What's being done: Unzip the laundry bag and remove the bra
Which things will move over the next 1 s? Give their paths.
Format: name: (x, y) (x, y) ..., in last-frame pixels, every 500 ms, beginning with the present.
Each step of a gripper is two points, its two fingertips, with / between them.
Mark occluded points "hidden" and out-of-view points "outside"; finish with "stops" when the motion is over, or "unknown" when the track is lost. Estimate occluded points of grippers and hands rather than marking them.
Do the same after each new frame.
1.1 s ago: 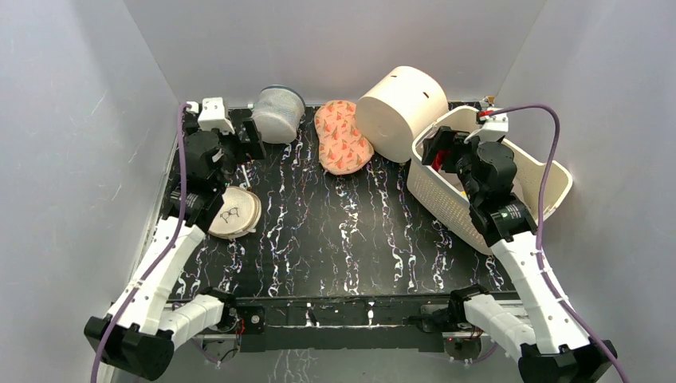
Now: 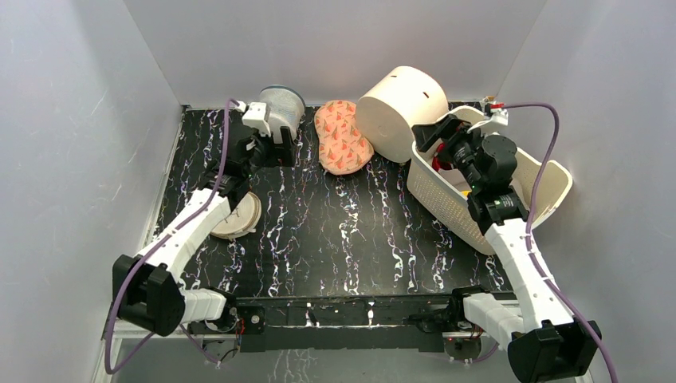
robot's left gripper: (268, 143)/(297, 146) (291, 158)/(317, 160) (311, 165)/(333, 162)
robot's right gripper: (415, 126)/(440, 132) (398, 141)/(420, 142) (390, 148)/(410, 147)

